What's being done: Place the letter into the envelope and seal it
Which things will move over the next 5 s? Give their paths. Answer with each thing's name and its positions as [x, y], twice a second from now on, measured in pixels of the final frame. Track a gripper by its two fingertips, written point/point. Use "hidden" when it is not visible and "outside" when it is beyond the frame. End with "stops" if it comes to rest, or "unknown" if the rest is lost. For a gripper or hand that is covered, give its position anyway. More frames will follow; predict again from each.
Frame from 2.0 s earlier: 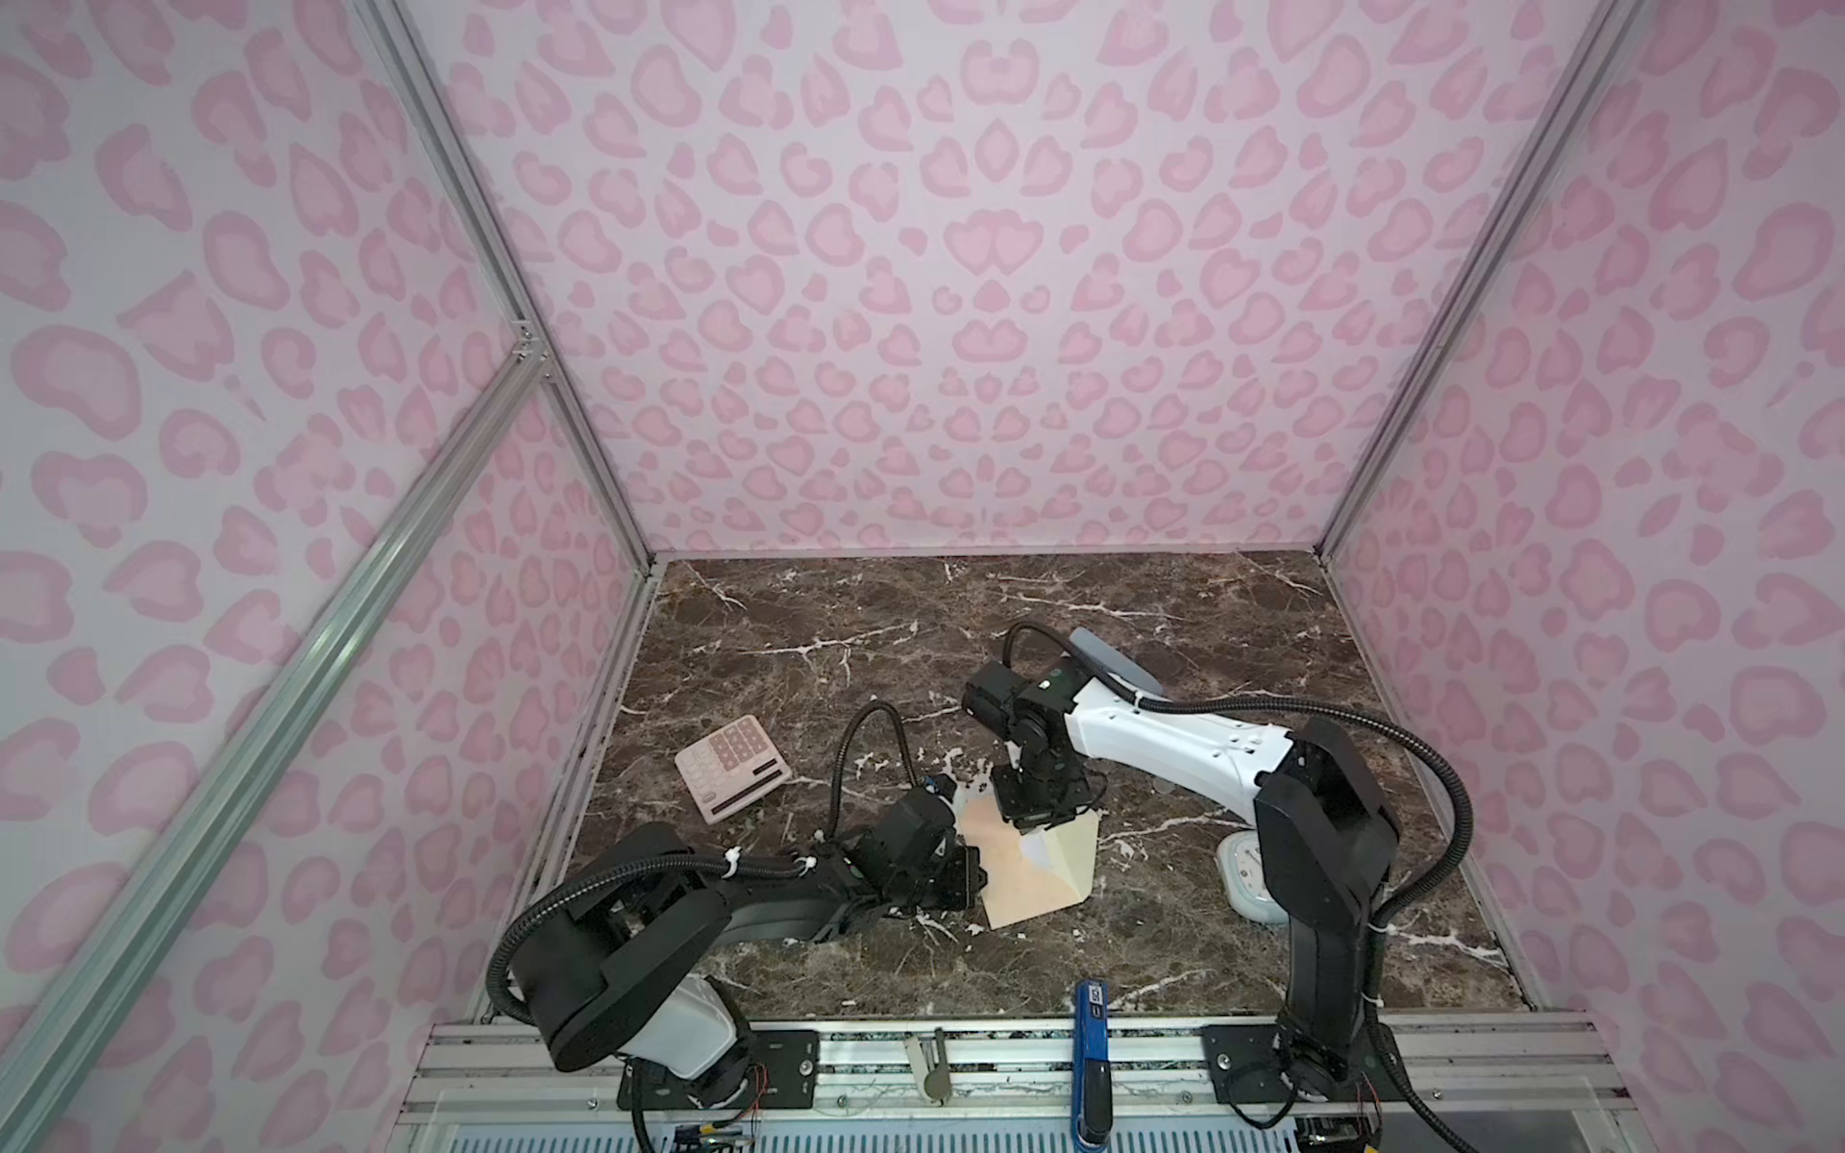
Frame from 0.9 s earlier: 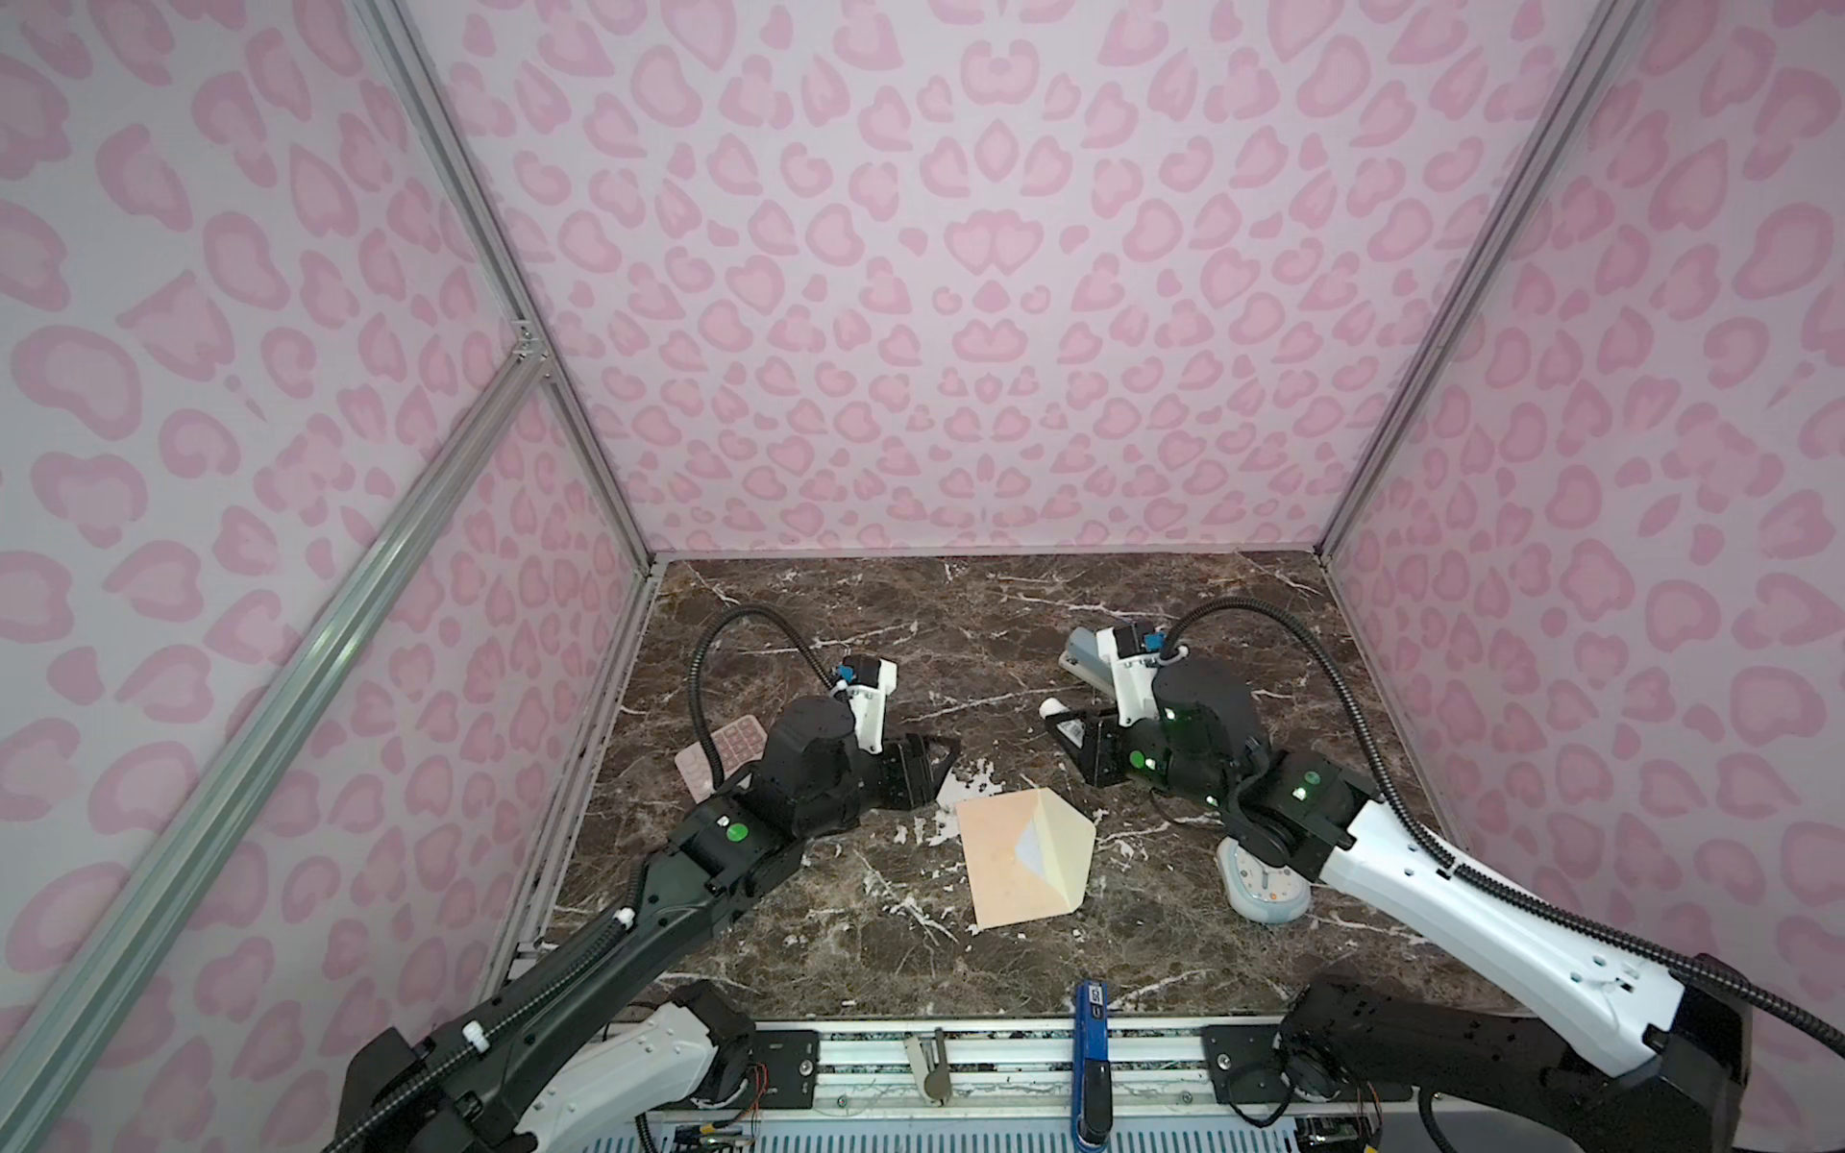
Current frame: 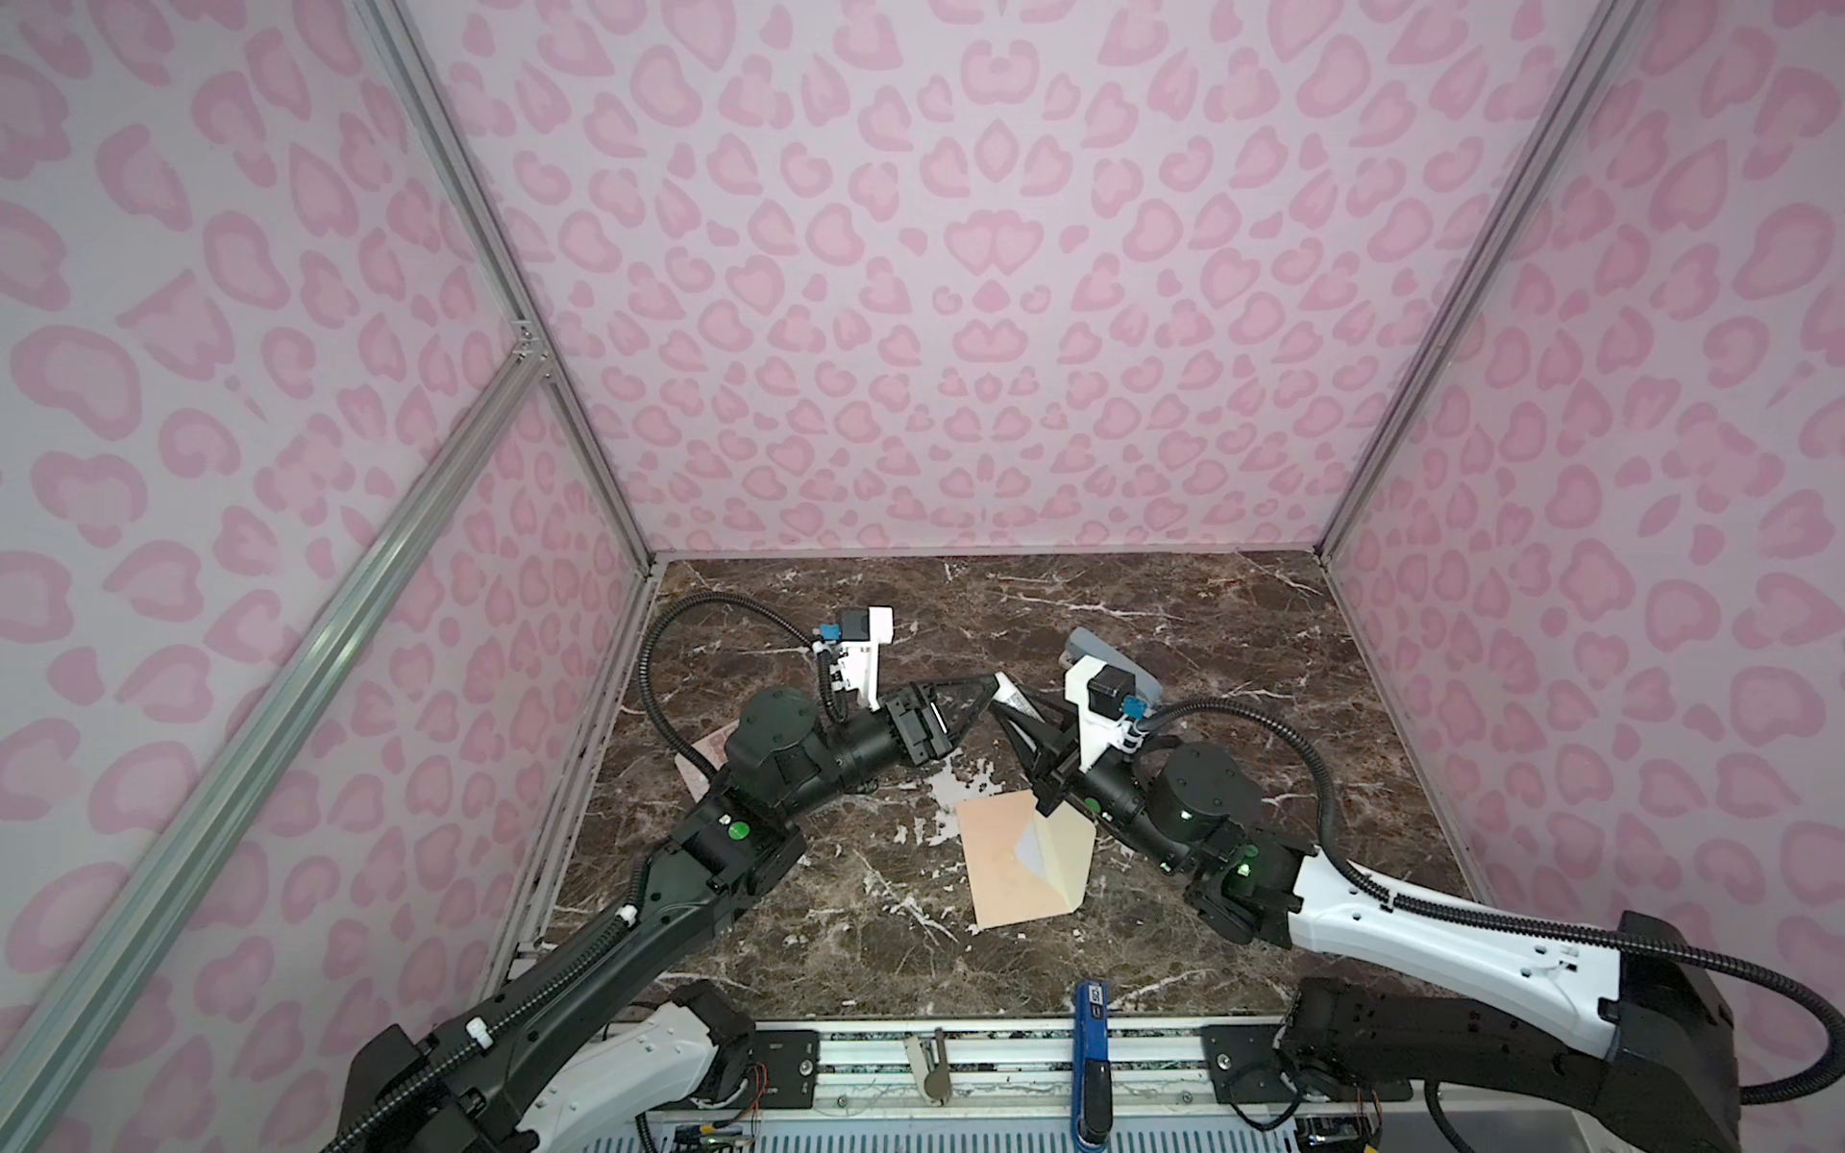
white glue stick: [1026, 712] [1005, 718] [994, 721] [992, 725] [991, 729] [990, 727] [995, 713] [995, 698] [995, 698] [990, 697] [957, 704]
robot's right gripper: [994, 702]/[1009, 690] [978, 709]/[993, 695] [967, 710]/[982, 696] [966, 722]/[996, 696] [979, 752]/[1003, 728] [986, 754]/[1001, 739] [986, 734]/[1002, 723] [983, 721]/[1000, 712] [981, 718]/[997, 709] [973, 727]/[1003, 707] [1024, 768]/[1058, 746]

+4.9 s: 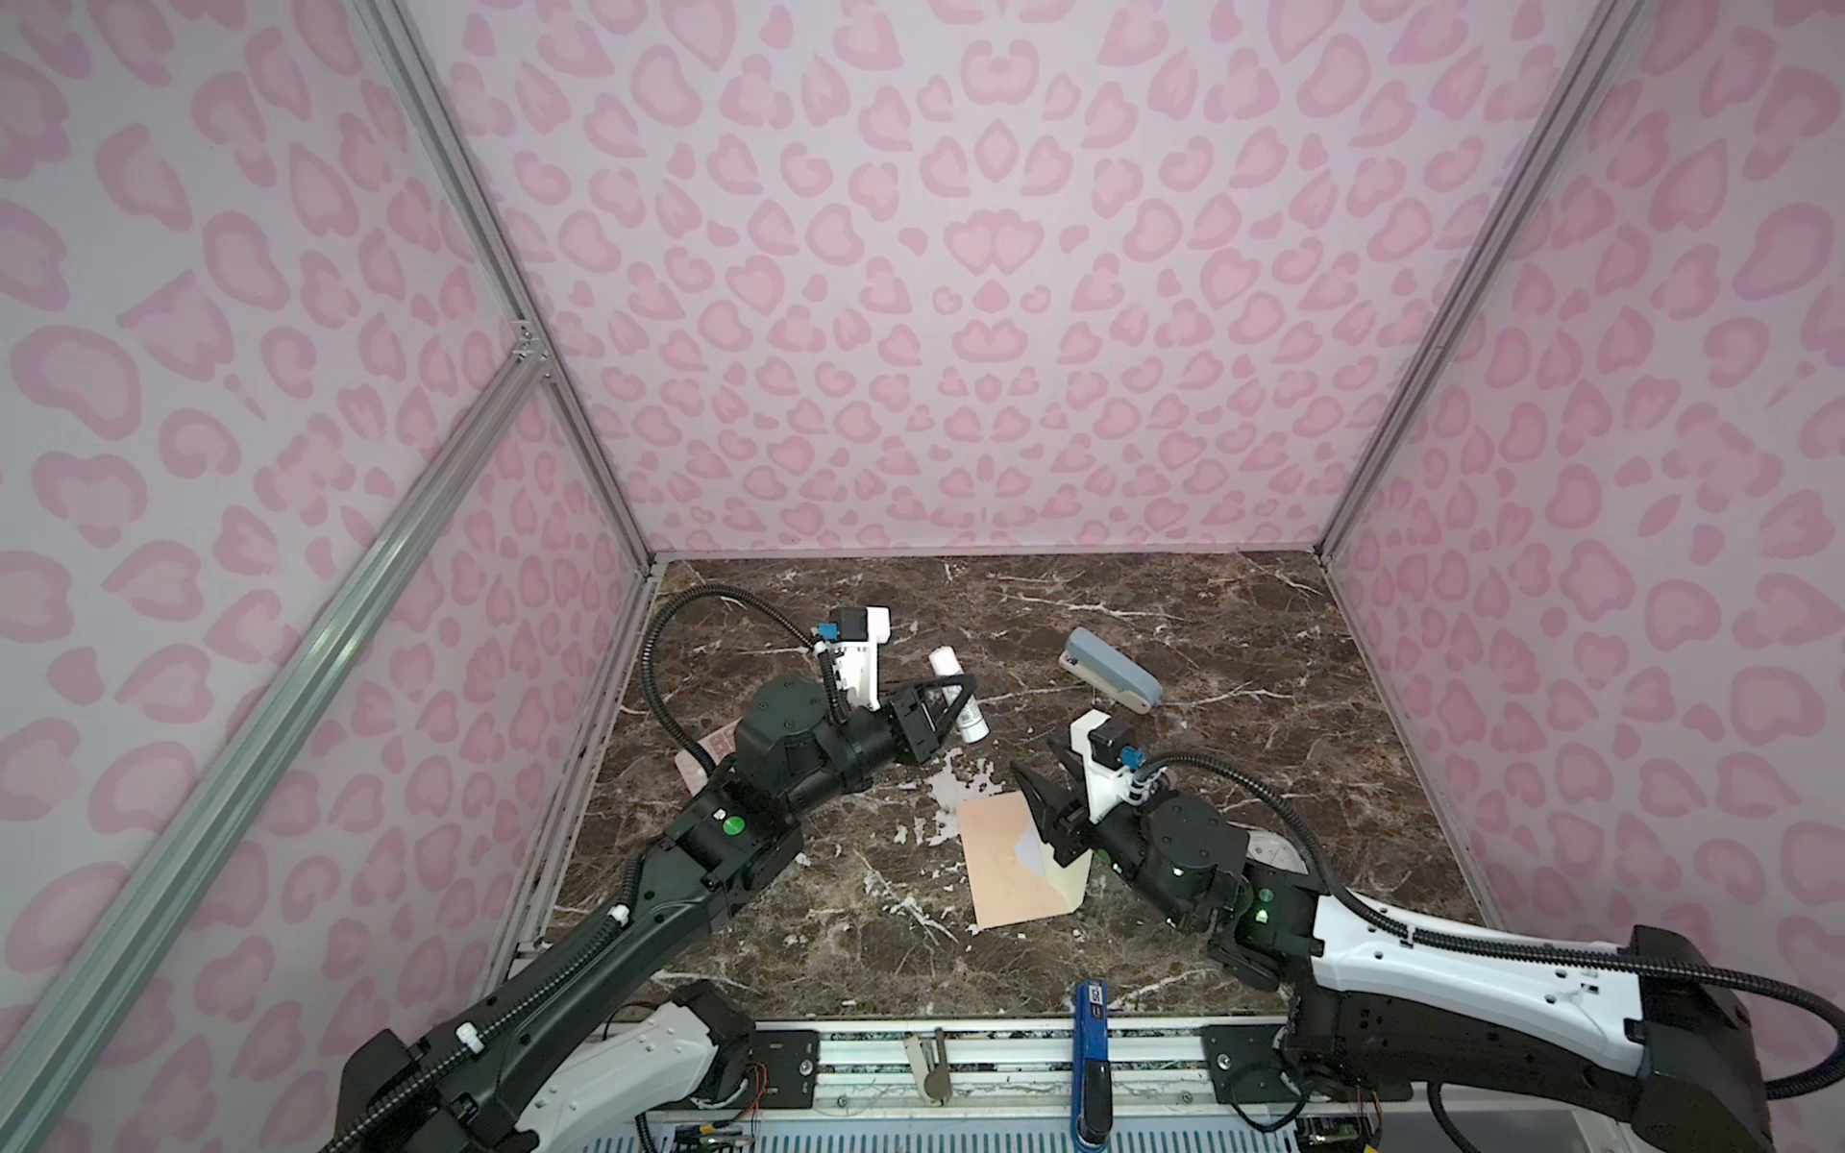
peach envelope: [1026, 856] [1026, 856] [1026, 856] [1026, 856] [1025, 856] [1016, 857] [1008, 859] [1001, 860] stops
white glue stick: [960, 695] [937, 761] [949, 827] [969, 851] [980, 854] [979, 859] [973, 857] [969, 860] [964, 862] stops
robot's left gripper: [962, 682]/[974, 682] [942, 751]/[956, 751] [955, 815]/[969, 815] [976, 845]/[989, 842] [986, 847]/[998, 844] [984, 851]/[996, 847] [976, 846]/[988, 843] [968, 854]/[981, 851] stops
robot's right gripper: [1013, 763]/[1046, 741] [1108, 760]/[1137, 752] [1143, 770]/[1145, 770] [1121, 808]/[1123, 808] [1106, 817]/[1108, 817] [1065, 822]/[1066, 822] [1049, 836]/[1051, 836] [1034, 846]/[1035, 846] [1023, 851]/[1024, 851] [1012, 858]/[1016, 858] [1011, 864]/[1018, 863]

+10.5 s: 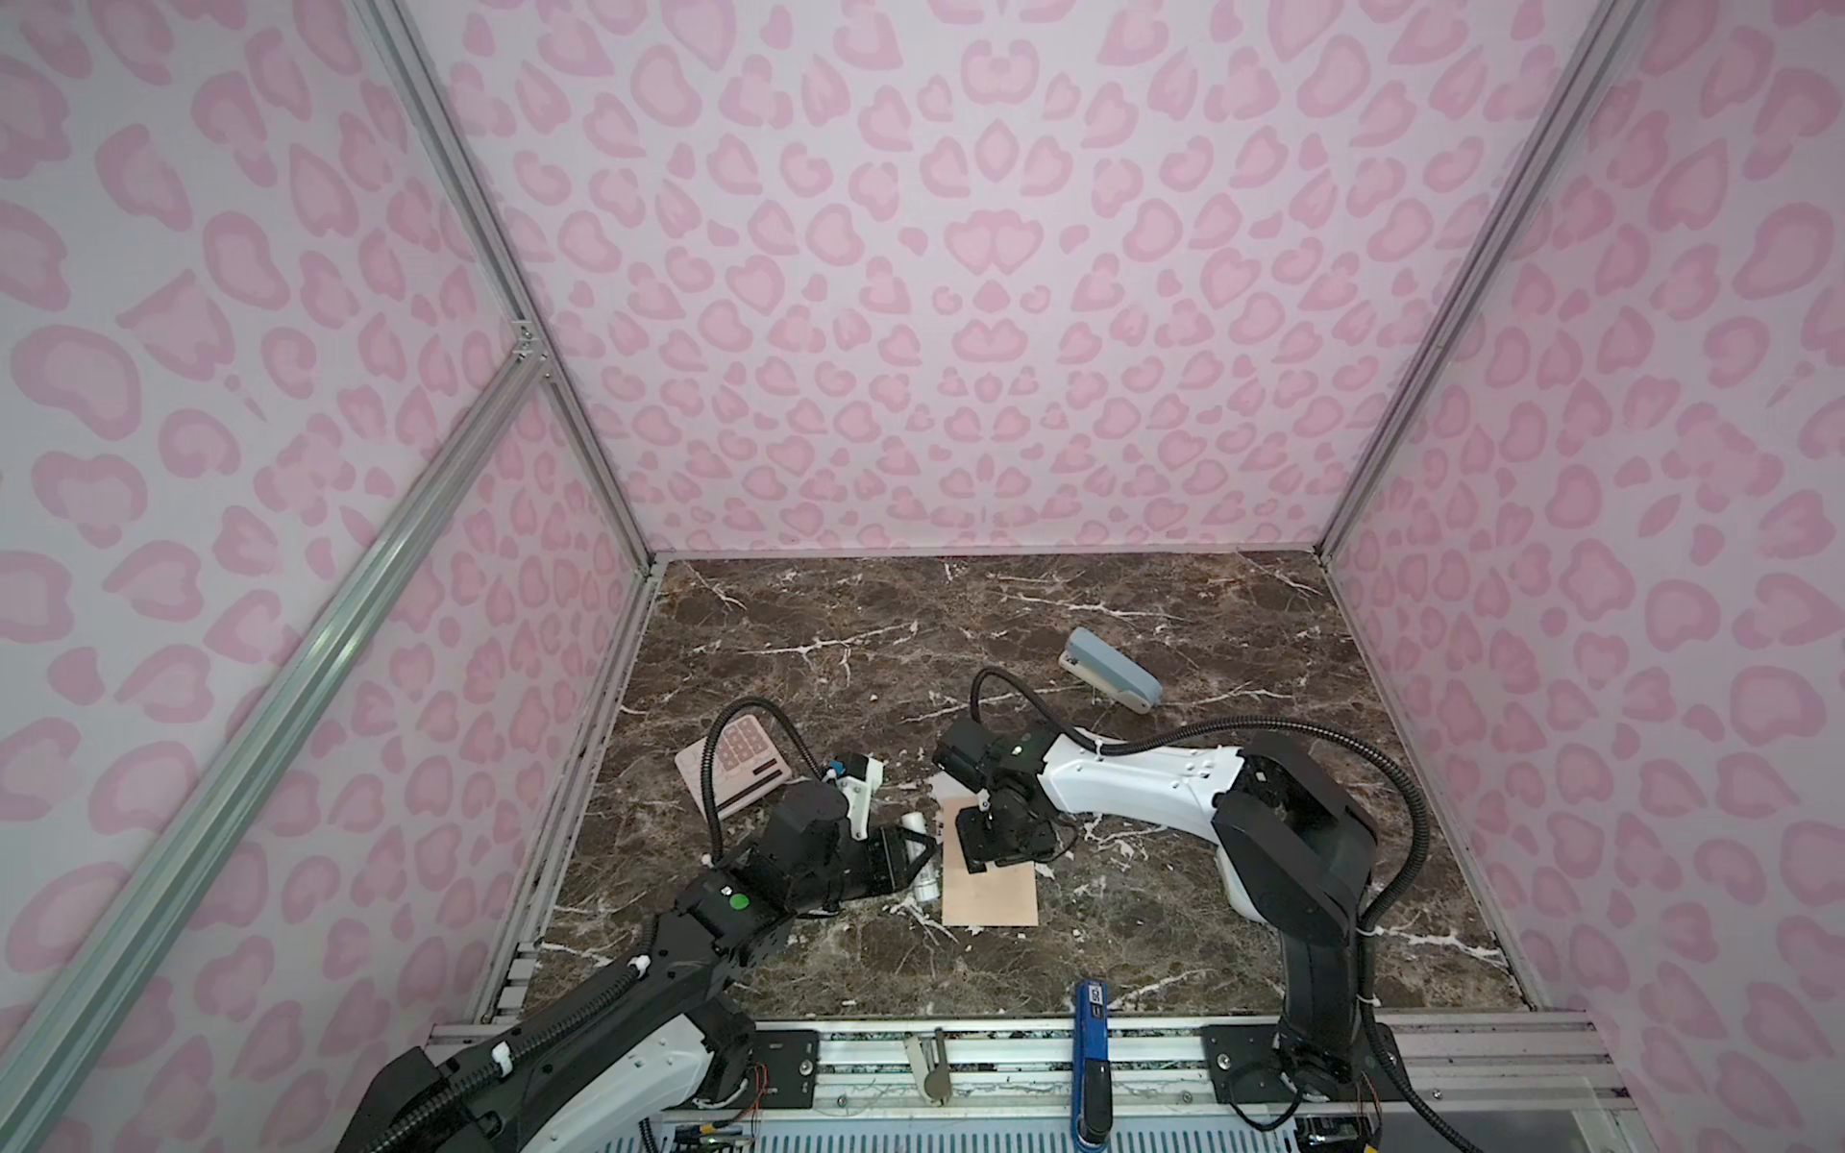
white glue stick: [922, 856] [922, 846] [928, 832] [941, 796] [962, 755] [995, 720] stops
robot's left gripper: [920, 847]/[934, 845] [922, 836]/[936, 834] [928, 822]/[942, 820] [941, 782]/[956, 781] [963, 741]/[978, 741] [1004, 700]/[1017, 705] stops
robot's right gripper: [974, 873]/[1016, 864] [983, 847]/[1026, 840] [1028, 797]/[1069, 795] [1060, 775]/[1095, 771] [1043, 799]/[1068, 788] [1011, 818]/[1029, 792] [1006, 789]/[1022, 759] [993, 779]/[1004, 753] [998, 764]/[1012, 734] [994, 755]/[1004, 734] [994, 759]/[1000, 744]

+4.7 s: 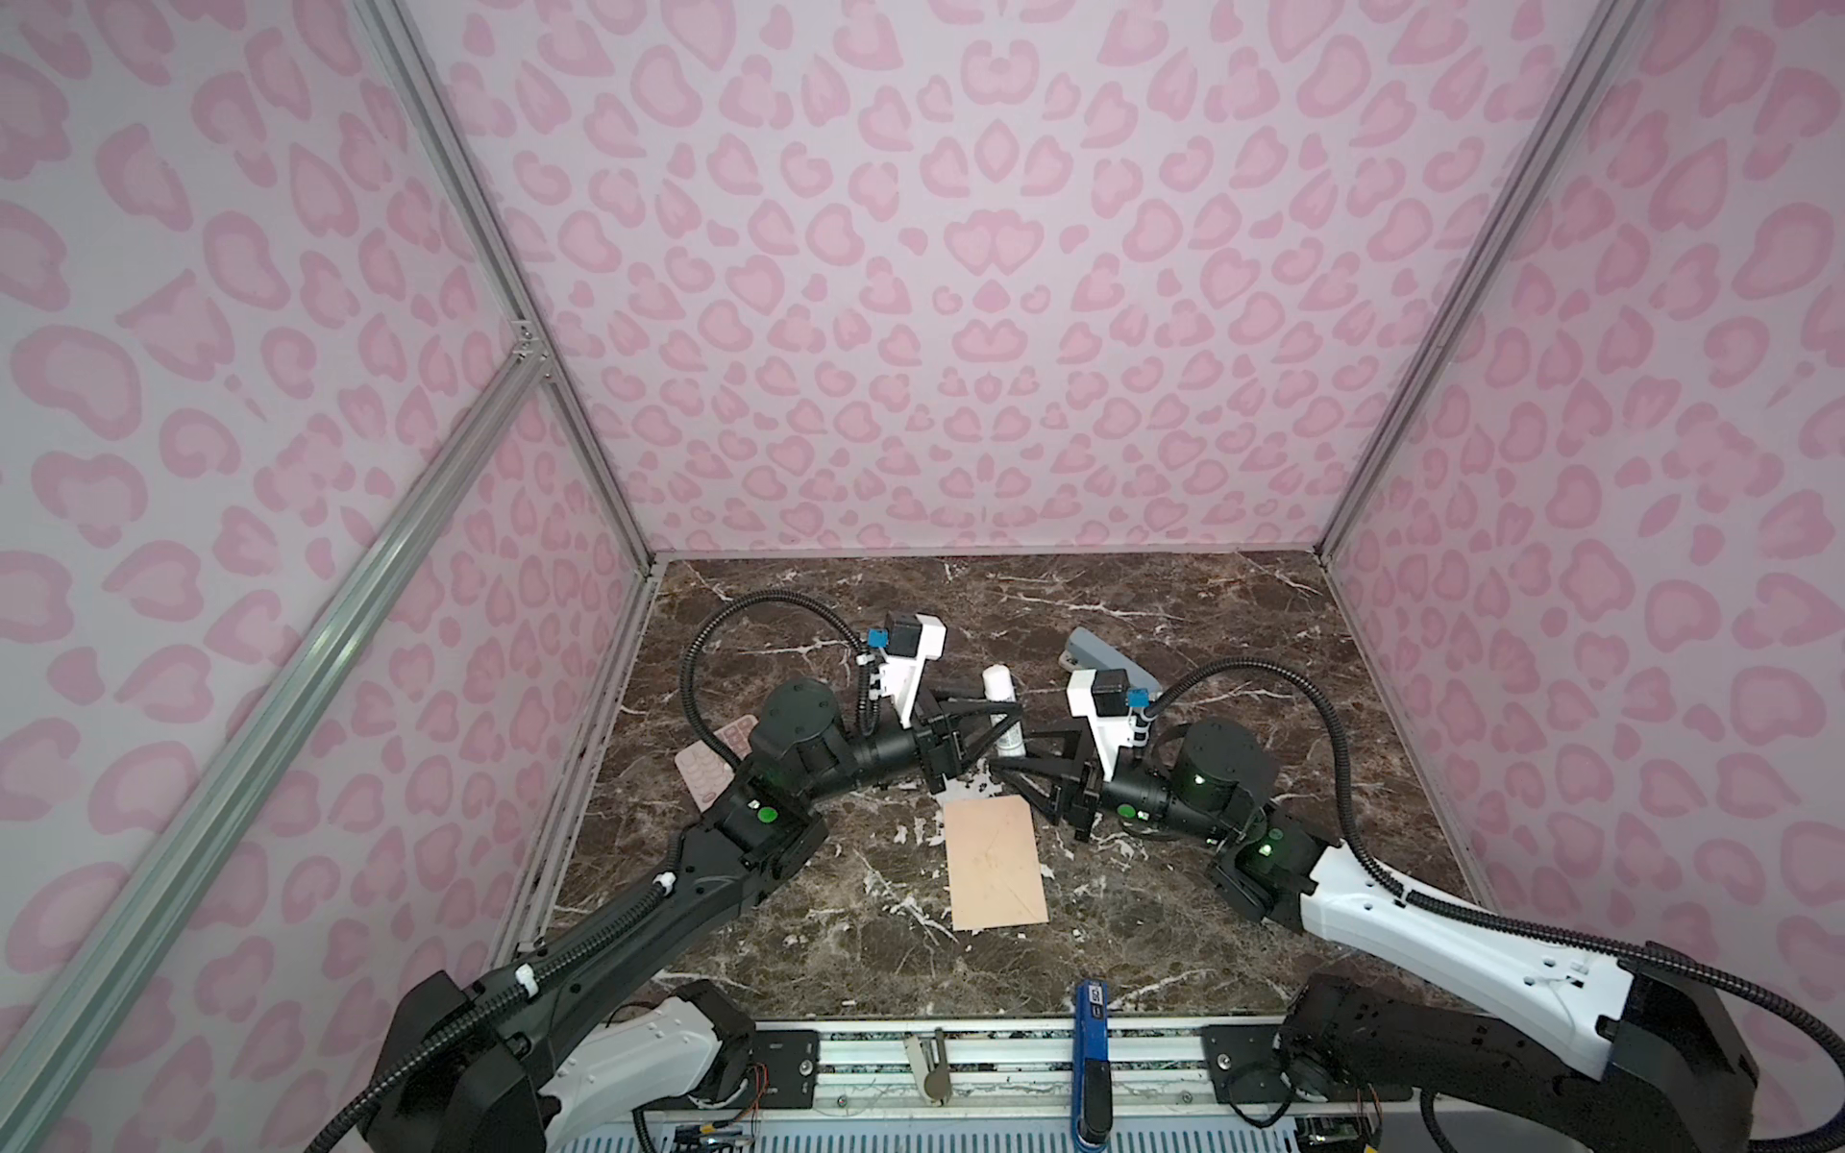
white glue stick: [1003, 712] [999, 713] [988, 711] [964, 703] [925, 698] [947, 707] [966, 712] stops
robot's left gripper: [1011, 698]/[1020, 709] [1010, 698]/[1019, 709] [989, 697]/[1000, 707] [971, 685]/[985, 690] [921, 681]/[937, 683] [968, 699]/[977, 708] stops
robot's right gripper: [991, 762]/[1002, 738] [994, 758]/[1001, 744] [978, 757]/[988, 744] [955, 756]/[974, 741] [974, 759]/[1007, 732] [988, 774]/[1004, 744] [970, 781]/[979, 751] [956, 765]/[963, 739] stops

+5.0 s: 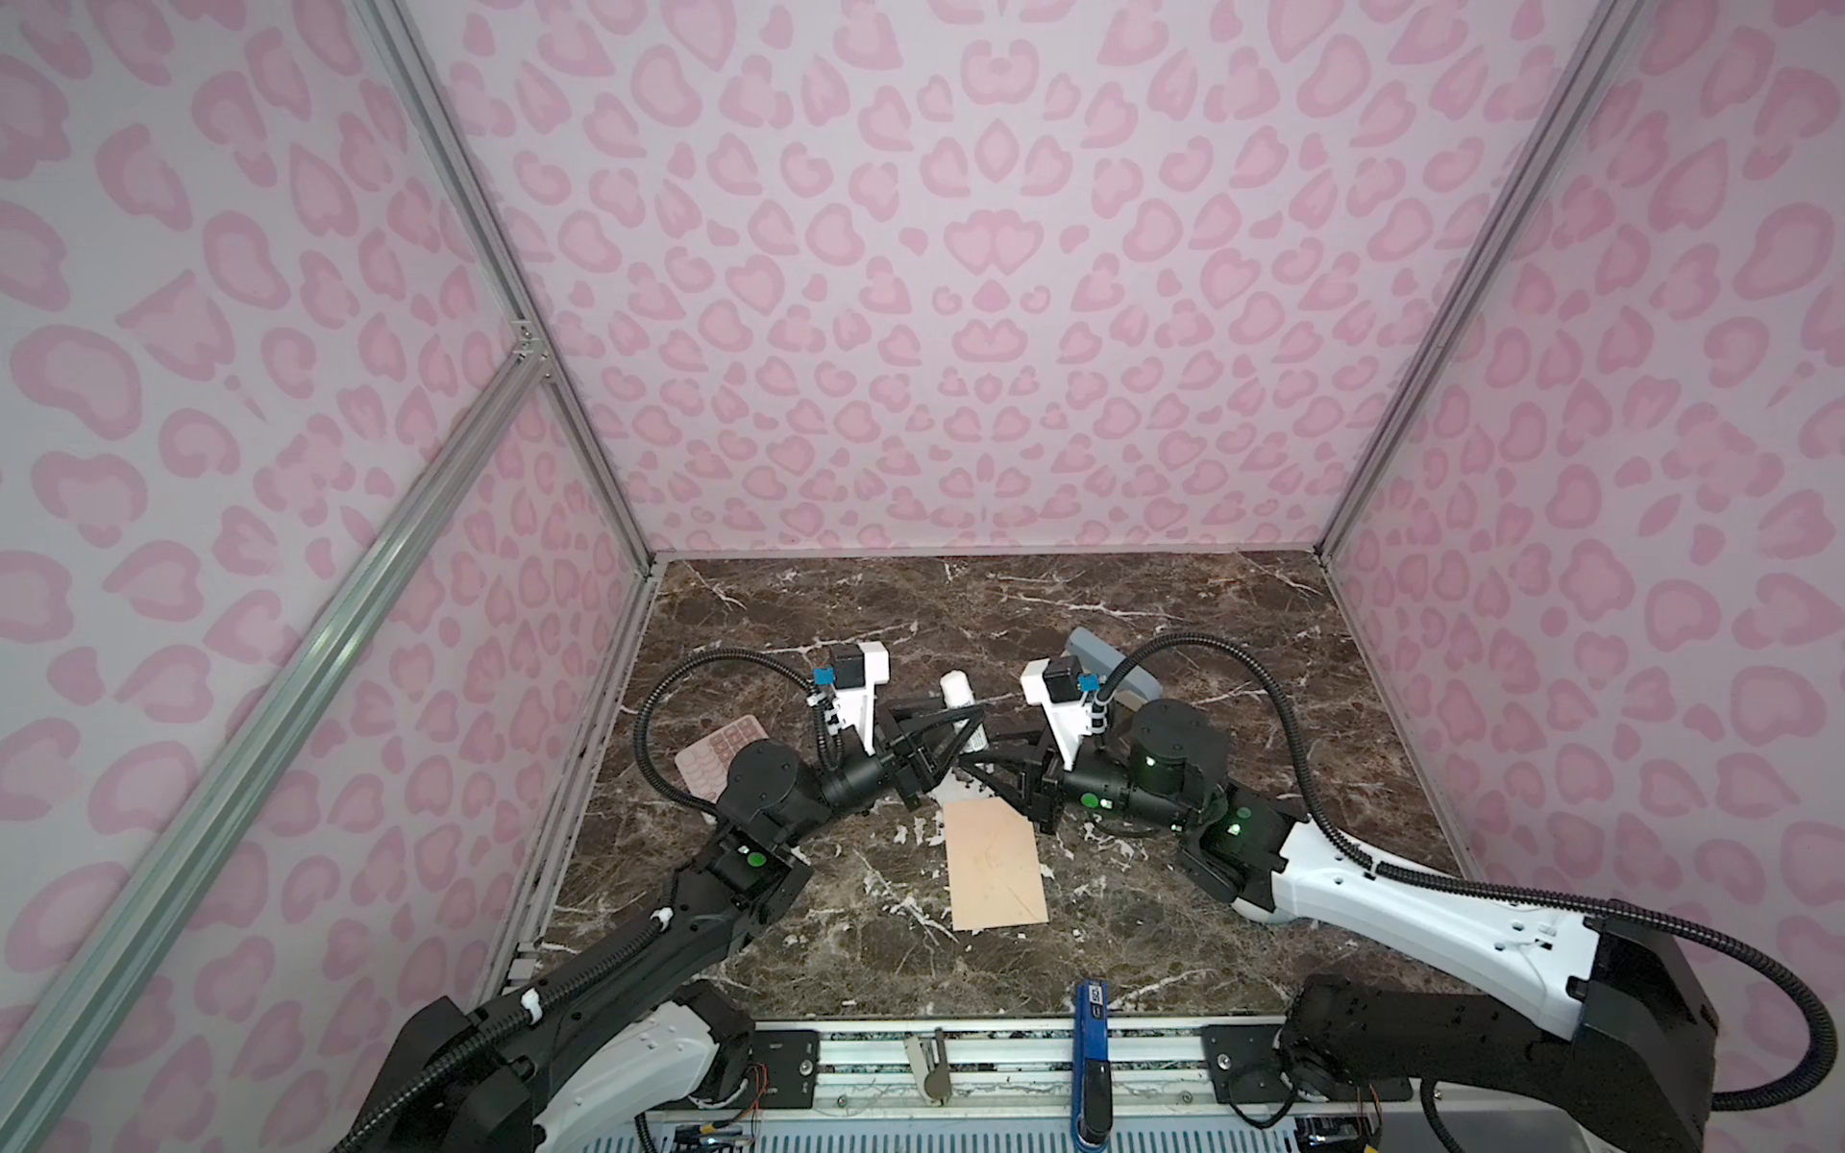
white glue stick: [966, 718] [961, 715] [932, 710] [920, 710] [941, 720] [963, 729] [963, 727] [960, 722] [959, 714] [952, 708] [946, 703]
robot's left gripper: [975, 704]/[983, 715] [965, 699]/[977, 709] [952, 696]/[965, 704] [906, 683]/[921, 687] [960, 705]/[969, 717] [971, 712]/[978, 725] [972, 709]/[979, 723] [965, 703]/[975, 714] [962, 692]/[974, 701] stops
robot's right gripper: [963, 753]/[970, 741] [963, 746]/[977, 732] [958, 744]/[978, 729] [983, 771]/[1007, 743] [972, 778]/[984, 745] [964, 785]/[969, 757] [963, 773]/[966, 756] [963, 757]/[971, 743] [962, 746]/[978, 733] [953, 746]/[986, 719] [996, 777]/[1017, 743]

